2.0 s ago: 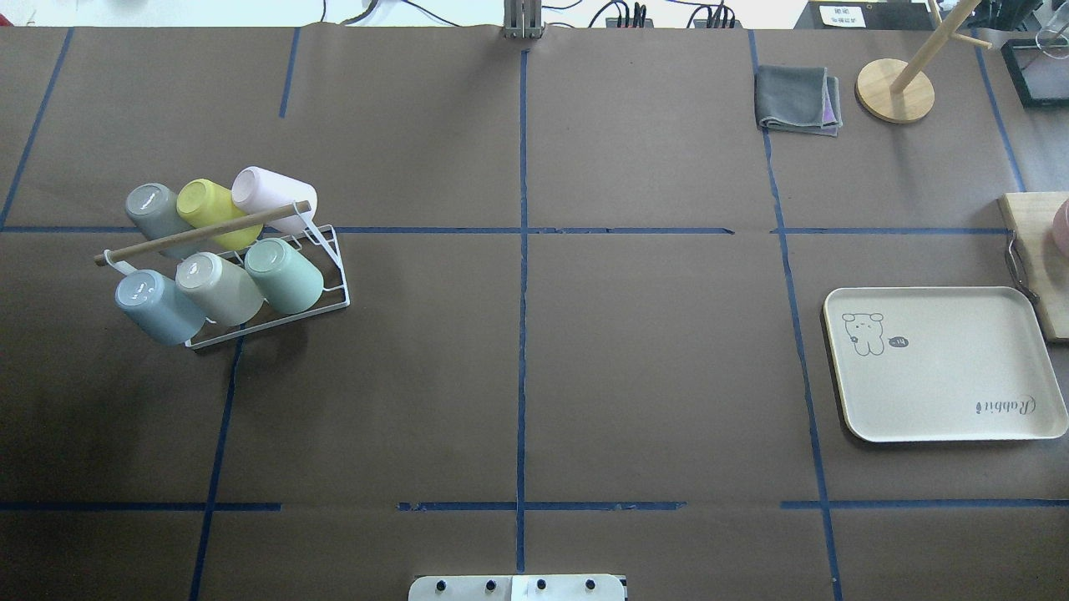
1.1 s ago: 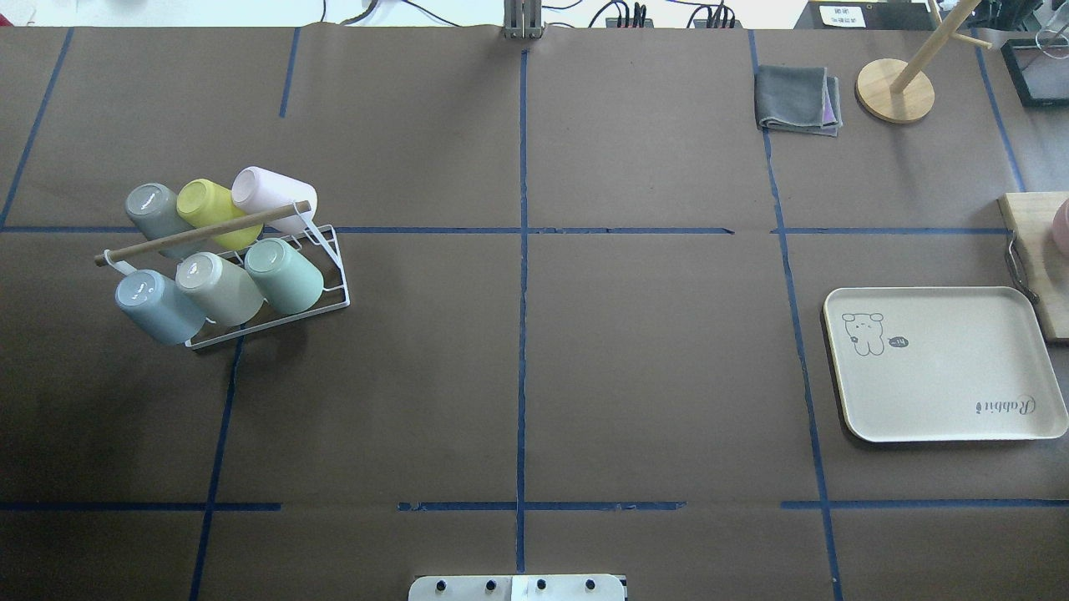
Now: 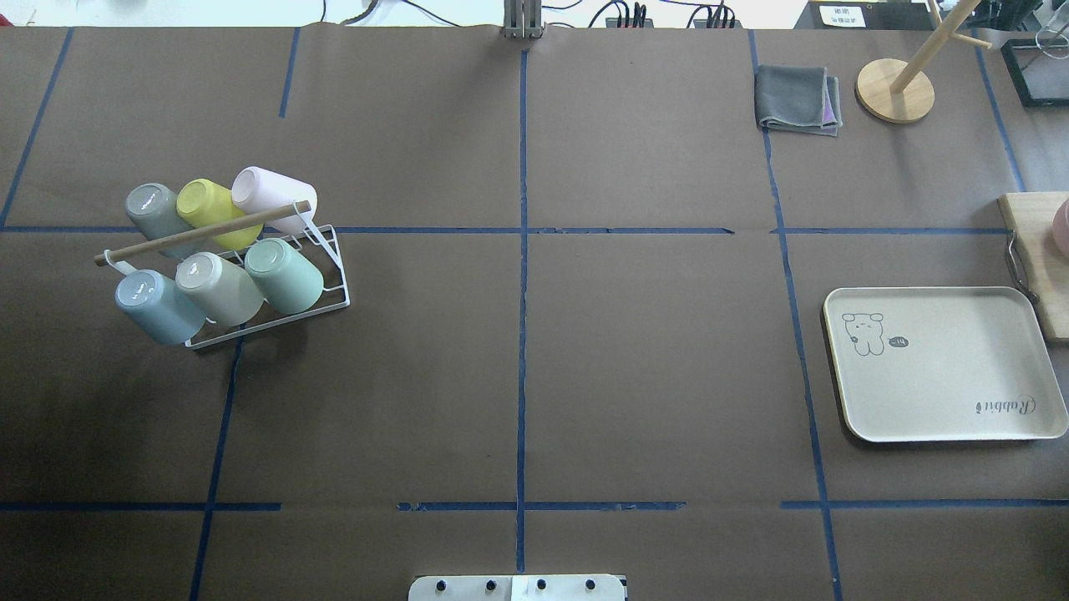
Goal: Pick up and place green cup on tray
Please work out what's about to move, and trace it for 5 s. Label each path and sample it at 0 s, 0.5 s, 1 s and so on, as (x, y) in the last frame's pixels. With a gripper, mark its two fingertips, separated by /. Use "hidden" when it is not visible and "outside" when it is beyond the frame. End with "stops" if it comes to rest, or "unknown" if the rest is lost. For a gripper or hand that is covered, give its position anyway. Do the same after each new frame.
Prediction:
cream rabbit tray: (944, 364) (944, 364) (944, 364) (943, 363) (942, 360) (940, 356) (929, 347) (899, 325) (826, 260) (700, 261) (581, 293)
robot's right gripper: outside (1067, 294)/outside (1029, 335)/outside (1020, 359)/outside (1027, 370)/outside (1039, 377)/(1060, 379) (1042, 371)/(1046, 372) (1021, 343)/(1024, 343) (946, 290)/(949, 291) (794, 278)/(797, 279) (666, 329)/(669, 329)

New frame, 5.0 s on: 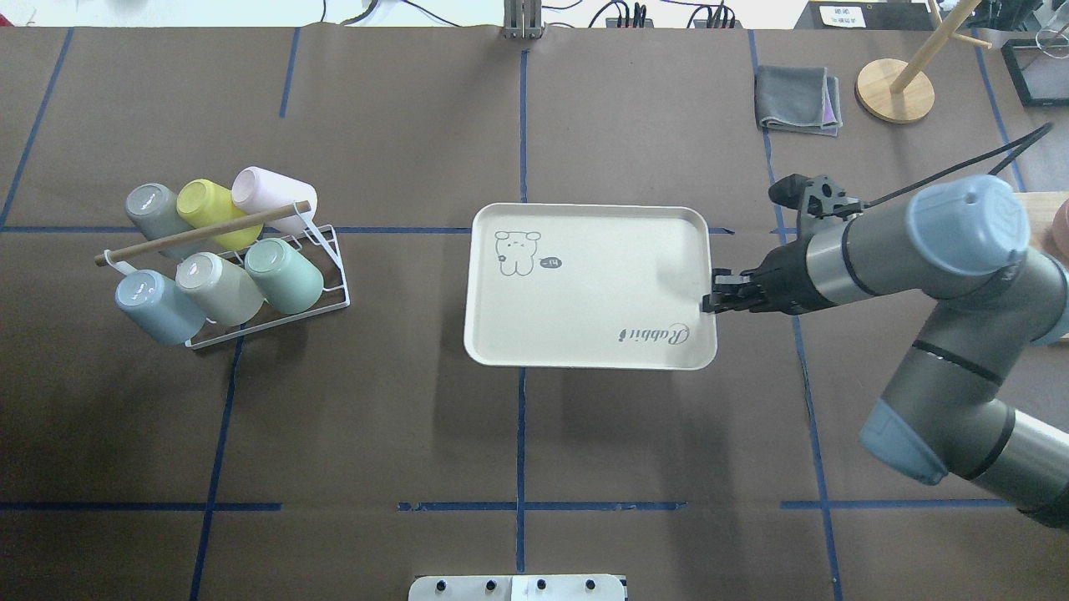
cream rabbit tray: (590, 285) (510, 359) (504, 372) stops
robot's left gripper: outside outside outside outside outside outside outside (71, 165)/(101, 254) (185, 238)/(175, 319) (255, 246)/(206, 309) (294, 256)/(230, 302)
robot's right gripper: (675, 323)/(678, 323) (622, 374)/(625, 374) (611, 379)/(623, 380) (608, 344)/(666, 352) (667, 292)/(733, 303) (740, 271)/(806, 275) (828, 254)/(893, 252) (871, 248)/(936, 243) stops

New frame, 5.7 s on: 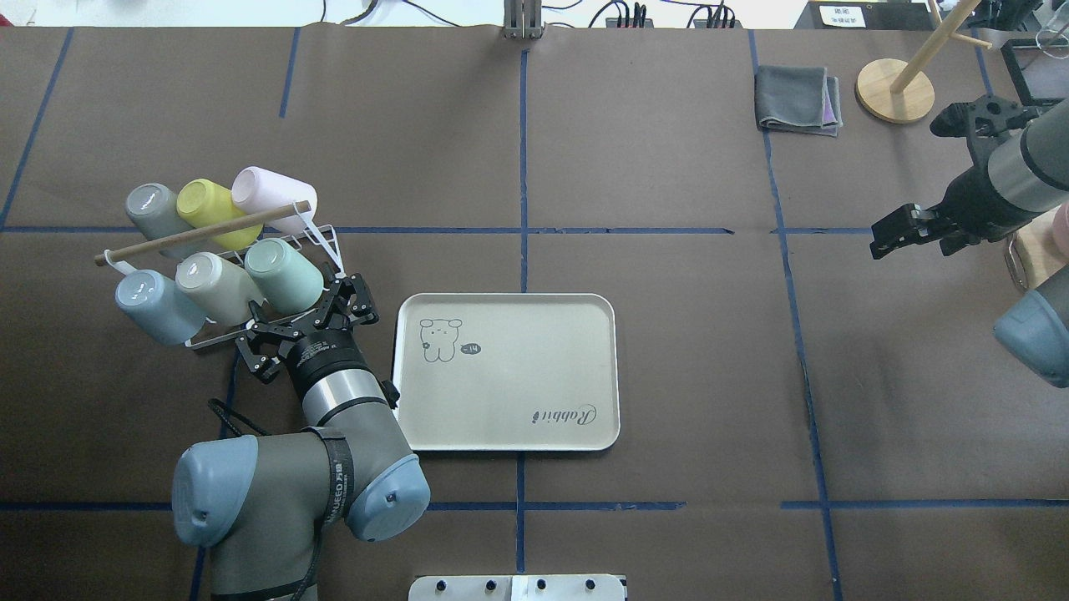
green cup: (284, 275) (284, 275) (284, 275) (282, 275) (281, 274) (279, 274) (277, 271) (271, 260) (265, 251) (253, 242) (230, 233)
robot's left gripper: (325, 267)/(259, 302) (318, 263)/(254, 297) (308, 259)/(246, 293) (305, 256)/(244, 291) (306, 256)/(248, 290) (307, 256)/(249, 290) (302, 255)/(256, 282) (297, 246)/(255, 271) (291, 237)/(249, 263) (280, 226)/(237, 254) (260, 219)/(215, 248)

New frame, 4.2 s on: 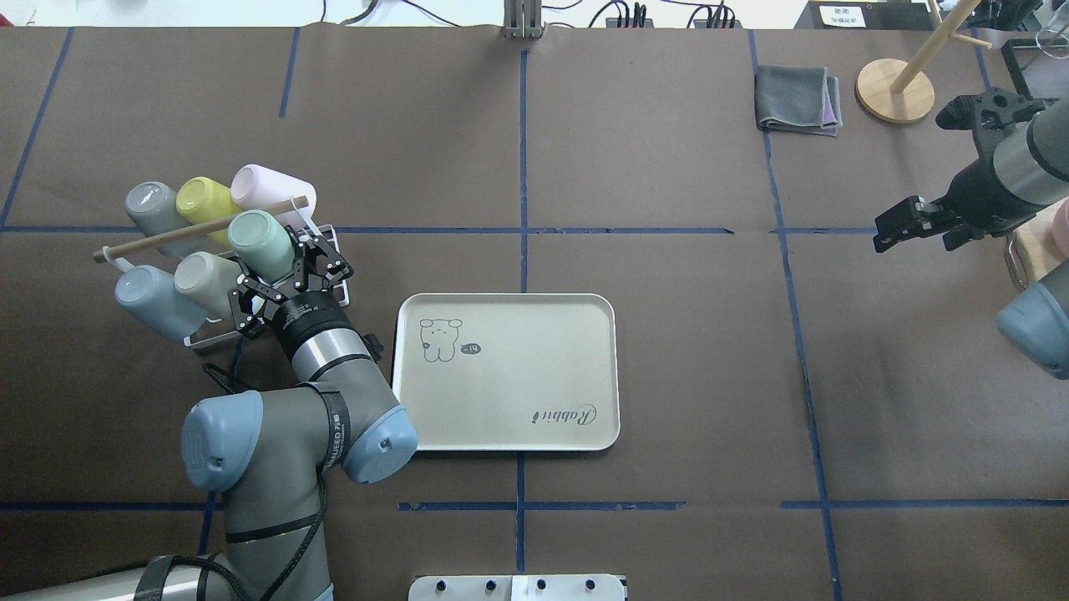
green cup: (262, 245) (243, 239) (216, 225) (165, 179) (217, 209) hidden hidden (515, 239) (496, 256) (488, 295) (494, 311)
robot's left gripper: (288, 231)/(246, 257) (268, 223)/(225, 251) (252, 209)/(206, 240) (210, 160)/(169, 204) (232, 180)/(238, 240) (306, 203)/(344, 255) (414, 226)/(461, 264) (489, 225)/(533, 257) (490, 244)/(527, 272) (479, 284)/(514, 309) (483, 300)/(519, 324)

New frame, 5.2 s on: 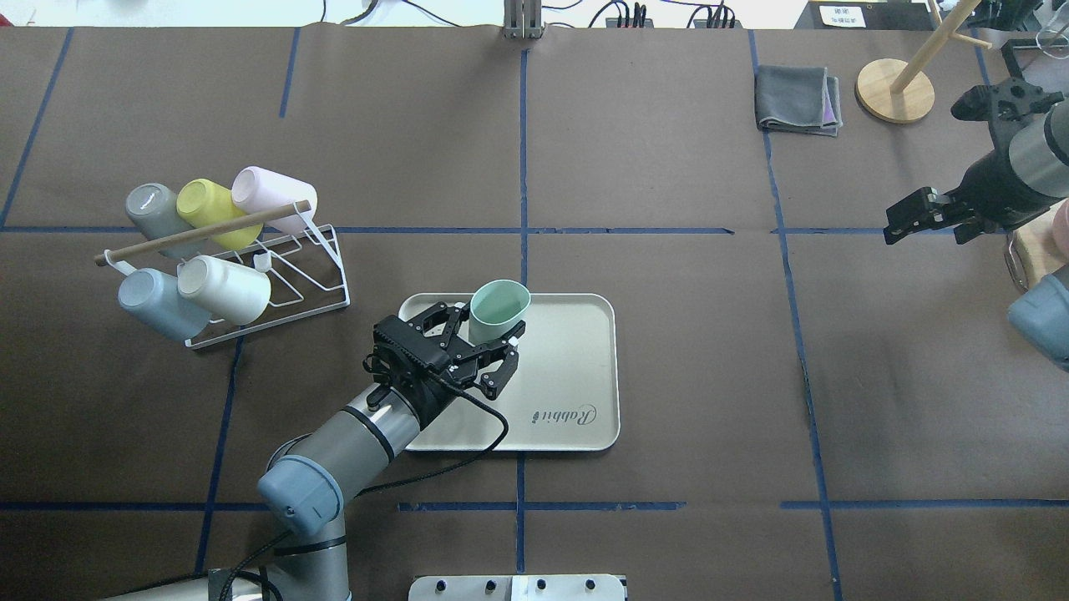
robot's left gripper: (487, 300)/(524, 324) (487, 302)/(523, 326) (483, 301)/(525, 329) (492, 296)/(543, 331) (518, 281)/(575, 320) (519, 228)/(581, 271) (428, 129)/(489, 168) (235, 76)/(292, 97) outside/(42, 91) outside outside
robot's right gripper: (888, 239)/(955, 238) (889, 239)/(955, 238) (889, 239)/(955, 238) (889, 239)/(955, 238) (889, 239)/(955, 238) (892, 235)/(959, 235) (901, 226)/(967, 227) (898, 221)/(964, 221) (897, 219)/(963, 219) (937, 194)/(1004, 194) (1043, 203)/outside

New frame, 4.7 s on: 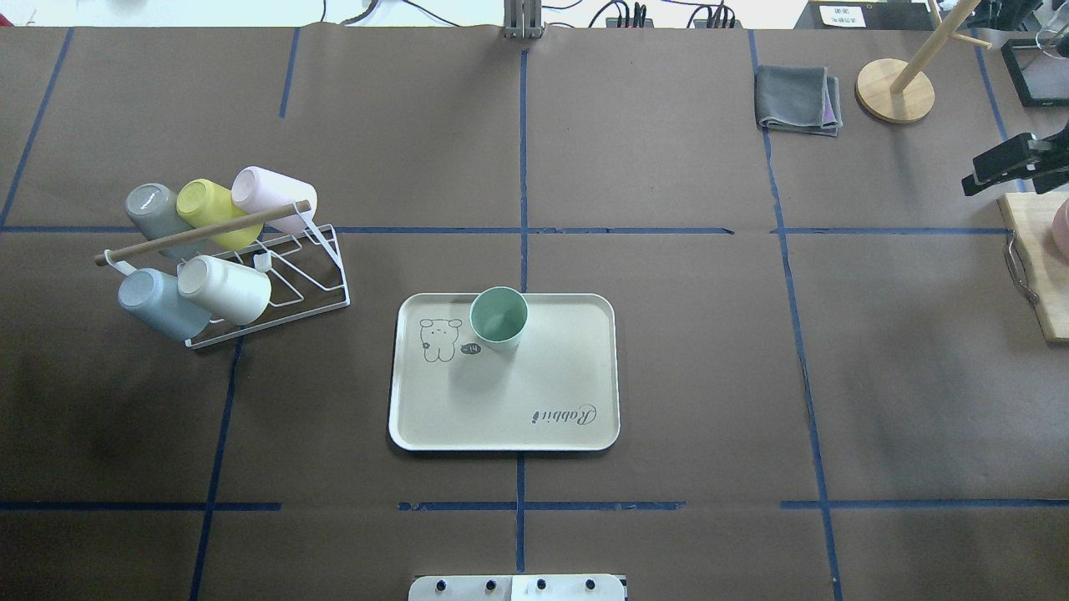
robot's right gripper: (968, 190)/(1035, 187) outside outside outside outside outside stops

